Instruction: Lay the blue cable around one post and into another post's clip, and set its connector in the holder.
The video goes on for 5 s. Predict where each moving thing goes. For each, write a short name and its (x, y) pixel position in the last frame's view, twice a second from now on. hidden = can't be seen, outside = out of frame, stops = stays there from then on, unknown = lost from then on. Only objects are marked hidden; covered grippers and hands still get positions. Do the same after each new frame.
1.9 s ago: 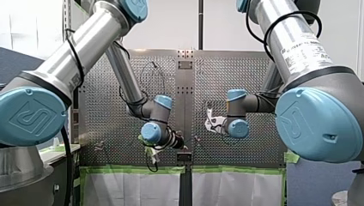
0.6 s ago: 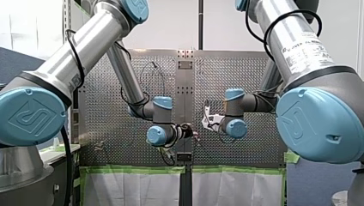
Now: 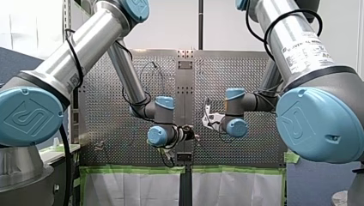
robot's left gripper: (192, 133) (190, 134) (191, 138) (187, 137) (189, 139) (190, 145) (186, 144) (185, 142) (186, 153) (185, 152) (190, 144)
robot's right gripper: (218, 119) (216, 115) (216, 116) (223, 125) (230, 137) (232, 147) (231, 146) (230, 142) (230, 143) (233, 143) (235, 143)

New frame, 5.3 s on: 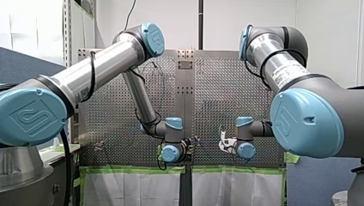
robot's right gripper: (236, 143) (235, 143) (237, 143) (237, 142) (237, 142) (242, 138) (244, 134) (247, 136) stops

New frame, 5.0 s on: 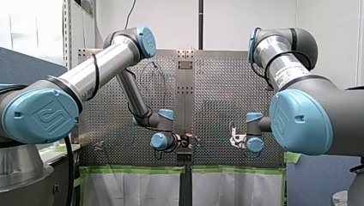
robot's left gripper: (189, 142) (189, 144) (191, 141) (191, 142) (191, 141) (190, 141) (189, 141) (182, 137) (178, 131) (171, 129) (161, 116)

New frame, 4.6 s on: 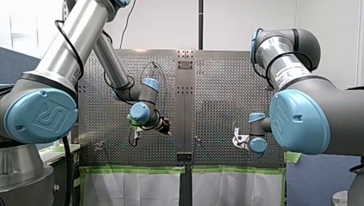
robot's left gripper: (168, 129) (161, 109) (153, 90) (144, 75) (144, 61) (147, 71) (140, 71) (142, 72) (144, 68) (144, 73) (143, 72)
robot's right gripper: (250, 140) (249, 140) (250, 141) (250, 141) (250, 141) (250, 141) (250, 141) (250, 141) (250, 141) (250, 141) (250, 132)

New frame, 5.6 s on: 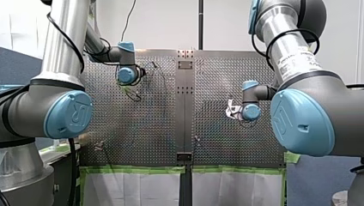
blue cable with connector: (166, 109) (168, 108) (174, 106) (177, 105) stops
robot's right gripper: (242, 115) (243, 102) (252, 85) (256, 70) (262, 76) (270, 76) (274, 86) (271, 84) (271, 86) (274, 85) (274, 87)

